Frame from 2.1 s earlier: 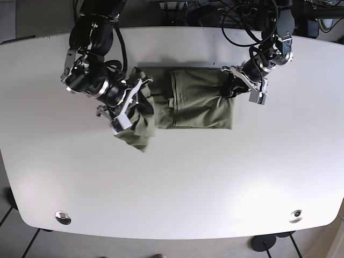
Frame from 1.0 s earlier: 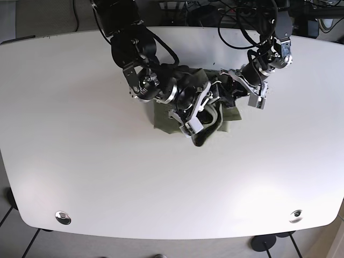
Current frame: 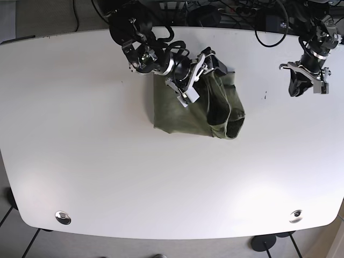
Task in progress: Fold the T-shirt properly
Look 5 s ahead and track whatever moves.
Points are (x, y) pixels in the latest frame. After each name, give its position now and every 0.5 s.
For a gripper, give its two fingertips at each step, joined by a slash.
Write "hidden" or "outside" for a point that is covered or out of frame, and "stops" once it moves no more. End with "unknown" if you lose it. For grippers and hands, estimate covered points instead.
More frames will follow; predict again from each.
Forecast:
olive green T-shirt: (198, 103) (199, 101) (199, 101) (199, 102) (200, 104) (200, 112) (208, 117) (222, 119) (293, 110) (332, 88) (332, 88)
robot's left gripper: (298, 95)/(295, 95) (261, 102)/(258, 101) (202, 85)/(199, 82) (250, 87)/(247, 85) (229, 80)/(226, 78) (239, 119)/(236, 118) (253, 150)/(239, 147) (221, 133)/(205, 130) (332, 105)/(320, 103) outside/(341, 115) (268, 157)/(253, 143)
robot's right gripper: (222, 79)/(203, 88) (226, 100)/(206, 112) (170, 119)/(166, 120) (170, 116)/(167, 116) (160, 136)/(157, 137) (152, 116)/(149, 117) (181, 85)/(178, 87) (168, 97)/(165, 98) (167, 96)/(163, 98) (167, 99)/(164, 101) (137, 115)/(133, 116)

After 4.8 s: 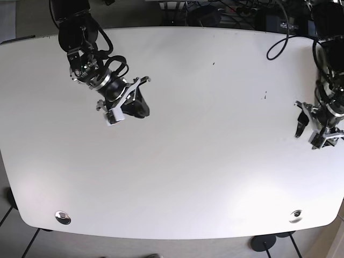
black T-shirt: hidden hidden (144, 237) (152, 209) (159, 182) (165, 145) (168, 132) (156, 137) (150, 130) (149, 131) (149, 136)
robot's left gripper: (314, 147)/(299, 136) (220, 138)/(205, 125) (211, 118)/(197, 109) (233, 124)/(214, 118) (248, 119)/(229, 115) (249, 119)/(229, 115) (249, 119)/(229, 116) (240, 118)/(221, 115) (238, 122)/(220, 119) (241, 116)/(223, 114) (241, 113)/(223, 111)
robot's right gripper: (146, 115)/(143, 116) (136, 116)/(133, 117) (139, 109)/(136, 110) (143, 110)/(138, 112) (151, 146)/(129, 154) (147, 122)/(145, 123) (161, 115)/(159, 115) (110, 148)/(108, 148) (124, 125)/(108, 125) (190, 142)/(171, 157) (165, 149)/(163, 151)

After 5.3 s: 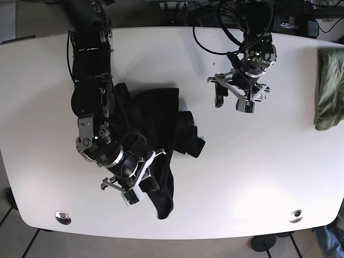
olive green T-shirt: (332, 88) (332, 88) (332, 97) (332, 131) hidden hidden hidden hidden hidden hidden hidden
black T-shirt: (149, 139) (131, 159) (119, 141) (121, 147) (130, 179) (135, 204) (126, 205) (145, 210) (177, 216) (178, 181) (188, 125)
robot's left gripper: (240, 113)/(222, 111) (221, 139)/(203, 134) (191, 156)/(175, 149) (192, 144)/(176, 138) (193, 135)/(176, 130) (164, 140)/(148, 130) (165, 143)/(150, 134) (198, 169)/(196, 168) (323, 235)/(322, 236) (306, 160)/(305, 160) (301, 100)/(300, 101)
robot's right gripper: (156, 187)/(153, 188) (85, 210)/(81, 210) (73, 188)/(70, 189) (74, 187)/(70, 187) outside outside outside outside outside (85, 176)/(82, 176) (96, 99)/(92, 97)

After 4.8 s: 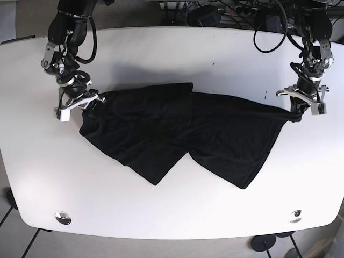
black T-shirt: (187, 130) (190, 117) (191, 117) (192, 116) (193, 116) (193, 112) (171, 147) (173, 228) (178, 178) (181, 137) (180, 126)
robot's left gripper: (301, 121)/(299, 121) (302, 87)/(300, 87) (299, 86)/(298, 86) (298, 86)/(297, 86) (298, 86)/(297, 86) (298, 103)/(297, 103) (285, 178)/(283, 178) outside (302, 182)/(300, 182) (299, 98)/(297, 97) (302, 105)/(300, 104)
robot's right gripper: (93, 118)/(91, 117) (98, 96)/(82, 91) (111, 140)/(91, 138) (137, 139)/(118, 144) (131, 143)/(129, 144) (103, 138)/(101, 139) (85, 195)/(83, 195) outside (75, 189)/(73, 190) (88, 88)/(87, 88) (88, 90)/(87, 90)

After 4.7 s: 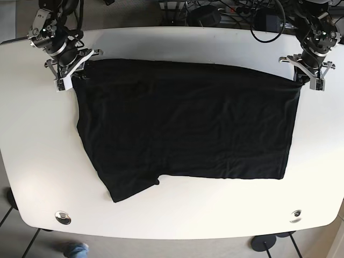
black T-shirt: (182, 123) (180, 128) (178, 130) (178, 130) (176, 128) (174, 125) (171, 123) (178, 117) (184, 103) (184, 97) (182, 94)
robot's left gripper: (301, 89)/(300, 89) (305, 111)/(304, 111) (316, 127)/(299, 128) (309, 120)/(293, 121) (296, 120)/(296, 120) (307, 103)/(301, 102) (292, 112)/(275, 110) (291, 91)/(290, 91) (300, 64)/(298, 64) (305, 67)/(296, 67) (303, 74)/(295, 73)
robot's right gripper: (88, 79)/(86, 79) (89, 95)/(88, 95) (92, 102)/(77, 104) (93, 77)/(74, 79) (87, 73)/(86, 73) (85, 62)/(83, 62) (87, 65)/(85, 65) (88, 66)/(86, 66) (86, 51)/(83, 51) (97, 67)/(84, 69) (103, 65)/(101, 65)

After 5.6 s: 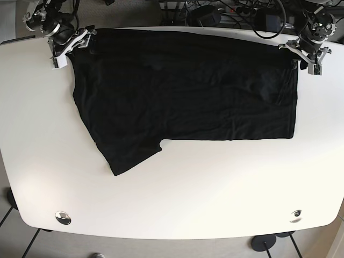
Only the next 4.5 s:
black T-shirt: (180, 91) (180, 91) (182, 91) (183, 91) (182, 92) (182, 94) (182, 85) (178, 68) (177, 64) (177, 63)
robot's left gripper: (303, 69)/(294, 68) (311, 100)/(301, 99) (301, 121)/(291, 121) (314, 128)/(297, 132) (288, 139)/(274, 140) (285, 139)/(284, 139) (294, 133)/(294, 133) (296, 98)/(295, 98) (298, 90)/(286, 87) (271, 88)/(259, 84)
robot's right gripper: (97, 54)/(82, 55) (90, 102)/(71, 105) (110, 138)/(94, 140) (111, 137)/(110, 138) (114, 137)/(113, 137) (112, 142)/(110, 142) (102, 124)/(100, 125) (95, 77)/(93, 77) (97, 83)/(77, 88) (107, 104)/(85, 107)

